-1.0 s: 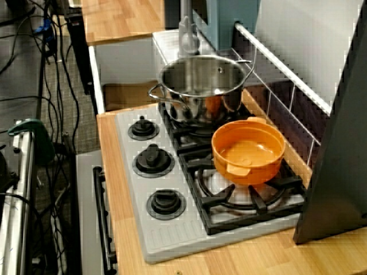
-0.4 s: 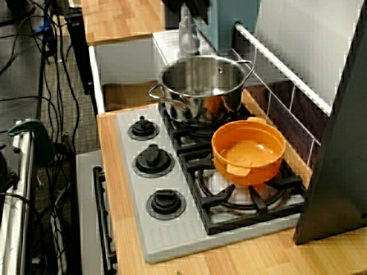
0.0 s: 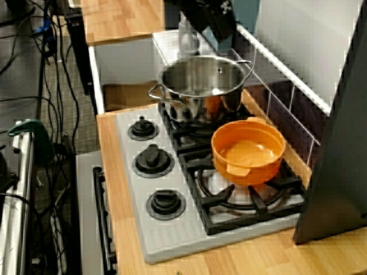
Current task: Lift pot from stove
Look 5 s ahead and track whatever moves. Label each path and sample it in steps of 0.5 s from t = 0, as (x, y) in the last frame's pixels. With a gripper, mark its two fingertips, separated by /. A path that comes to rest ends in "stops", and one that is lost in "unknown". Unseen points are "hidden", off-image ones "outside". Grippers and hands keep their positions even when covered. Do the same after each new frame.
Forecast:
orange plastic pot: (248, 151) (248, 151) (248, 151) (248, 151) (248, 151) (248, 151) (244, 147) (241, 143) (235, 123) (236, 83) (234, 44)
black robot gripper: (222, 41)/(199, 32) (223, 70)/(204, 55) (214, 105)/(190, 86) (213, 128)/(180, 108) (218, 134)/(187, 116) (221, 138)/(193, 122) (218, 136)/(198, 125) (215, 134)/(204, 127) (208, 112)/(198, 106) (208, 73)/(197, 66) (205, 38)/(193, 30)

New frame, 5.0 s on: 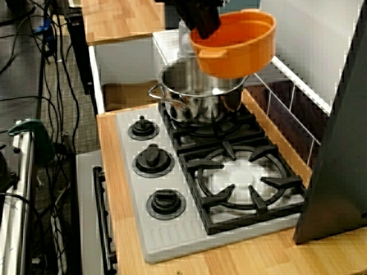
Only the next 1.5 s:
orange plastic pot: (234, 44) (230, 14) (231, 2) (224, 0)
black robot gripper: (205, 38)/(193, 30) (199, 13)/(186, 3) outside outside

